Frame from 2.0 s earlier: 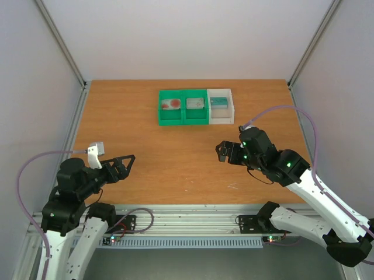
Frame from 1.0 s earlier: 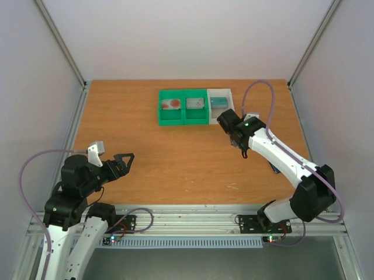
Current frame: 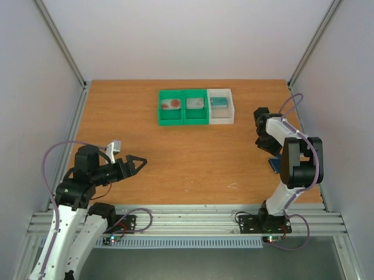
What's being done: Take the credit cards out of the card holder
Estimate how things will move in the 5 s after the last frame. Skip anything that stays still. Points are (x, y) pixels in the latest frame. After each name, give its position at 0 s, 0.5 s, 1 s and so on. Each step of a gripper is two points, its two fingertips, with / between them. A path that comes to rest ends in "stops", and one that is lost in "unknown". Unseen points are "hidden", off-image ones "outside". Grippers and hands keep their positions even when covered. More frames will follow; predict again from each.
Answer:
dark blue card holder: (278, 164) (278, 164) (279, 165) (262, 164) (241, 163) (214, 168) (199, 176) (198, 173) (196, 174) (193, 176) (191, 176)
robot's left gripper: (134, 166)/(146, 161) (137, 168)/(149, 163) (138, 167)/(149, 161) (135, 167)/(147, 161) (135, 166)/(146, 161) (135, 167)/(145, 162) (150, 170)/(161, 167) (161, 172)/(172, 170) stops
robot's right gripper: (270, 150)/(279, 154) (273, 155)/(281, 159) (275, 158)/(279, 161) (274, 158)/(274, 158) (247, 151)/(247, 151) (209, 163)/(209, 163) (193, 174)/(198, 173) (202, 168)/(207, 168) (199, 170)/(203, 171) (196, 172)/(201, 173) (196, 173)/(197, 173)

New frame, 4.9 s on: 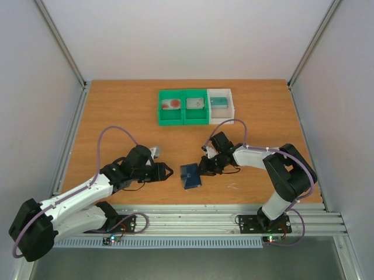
dark blue card holder: (191, 176) (189, 177) (186, 178) (184, 179) (184, 178) (184, 177) (186, 176) (188, 177) (185, 181) stops
robot's left gripper: (163, 173)/(173, 172) (167, 176)/(177, 175) (173, 179)/(183, 178) (174, 177)/(182, 177) (173, 178)/(180, 178) (176, 179)/(181, 179) (174, 181)/(174, 181) (164, 181)/(166, 180) (160, 183)/(168, 182) (165, 183)/(173, 183) (168, 181)/(176, 181)
robot's right gripper: (196, 173)/(197, 174) (193, 172)/(194, 173) (188, 175)/(188, 175) (188, 175)/(189, 175) (188, 174)/(189, 174) (188, 174)/(188, 174) (192, 172)/(193, 172) (194, 174)/(194, 173) (191, 178)/(192, 177) stops

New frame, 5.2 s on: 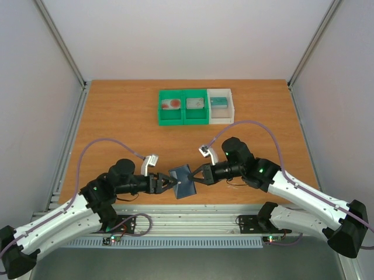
robot's left gripper: (169, 181)/(176, 182) (169, 181)/(178, 182) (170, 180)/(178, 181) (170, 183)/(170, 183) (167, 186)/(167, 186) (167, 188)/(170, 188) (163, 188)/(169, 188) (165, 187)/(173, 186) (170, 187)/(171, 186) (172, 183)/(172, 183) (172, 183)/(173, 183)
robot's right gripper: (189, 178)/(189, 178) (191, 179)/(191, 179) (191, 179)/(191, 179) (189, 178)/(190, 178) (188, 181)/(188, 181) (189, 179)/(198, 178) (184, 184)/(197, 179) (183, 190)/(198, 183) stops

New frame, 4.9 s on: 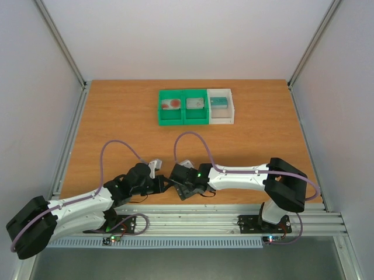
robot's left gripper: (172, 183)/(173, 183) (170, 185)/(171, 185) (166, 188)/(167, 188) (161, 188)/(162, 188) (164, 189)/(164, 189) (164, 189)/(164, 188) (163, 187)/(164, 187) (162, 187)/(163, 187) (162, 187)/(162, 187) (158, 188)/(159, 188) (158, 188)/(159, 188)
robot's right gripper: (181, 191)/(198, 181) (189, 185)/(198, 179) (196, 178)/(196, 177) (204, 189)/(209, 187) (192, 182)/(200, 180) (171, 191)/(182, 185) (172, 191)/(186, 182) (180, 186)/(192, 179) (188, 181)/(197, 176) (197, 187)/(202, 184) (178, 181)/(190, 176)

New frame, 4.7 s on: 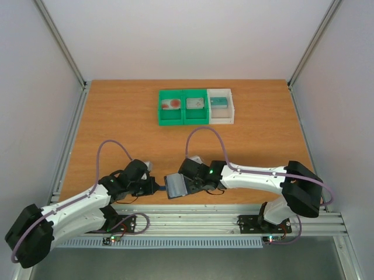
dark blue card holder: (182, 185) (182, 185) (182, 185) (183, 184) (184, 184) (187, 186) (190, 188) (191, 188) (191, 188) (194, 187) (195, 187)
robot's left gripper: (158, 187)/(159, 187) (159, 187)/(159, 187) (160, 187)/(161, 186) (161, 186)/(161, 186) (161, 187)/(162, 187) (161, 188)/(162, 188) (163, 189)/(164, 189) (165, 189)/(166, 189) (167, 188)/(168, 188) (169, 185)/(169, 185) (169, 184)/(169, 184)
robot's right gripper: (190, 184)/(199, 181) (176, 186)/(190, 180) (171, 189)/(187, 181) (175, 187)/(190, 179) (181, 182)/(195, 175) (194, 178)/(196, 177) (203, 186)/(205, 185) (200, 180)/(206, 178) (187, 183)/(196, 179) (177, 185)/(189, 180) (179, 186)/(189, 181)

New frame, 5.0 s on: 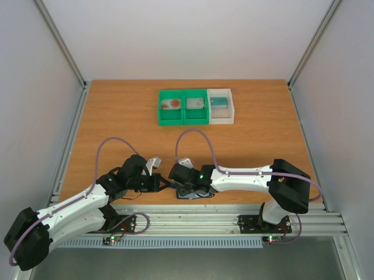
dark blue card holder: (195, 187) (194, 187) (193, 187) (190, 187) (187, 190) (185, 192) (187, 191) (187, 191) (184, 190) (181, 190) (181, 191)
robot's left gripper: (169, 184)/(169, 184) (168, 185)/(168, 185) (167, 185)/(167, 185) (164, 185)/(165, 185) (159, 185)/(162, 185) (162, 180)/(169, 179) (165, 186)/(171, 184) (163, 187)/(169, 185) (167, 189)/(172, 188) (161, 193)/(168, 192) (160, 186)/(165, 185)
robot's right gripper: (179, 186)/(190, 181) (185, 184)/(194, 180) (188, 185)/(197, 181) (188, 186)/(194, 184) (189, 187)/(190, 186) (190, 187)/(194, 186) (197, 180)/(202, 178) (197, 183)/(200, 182) (193, 184)/(195, 184) (192, 185)/(194, 185) (194, 190)/(197, 190)

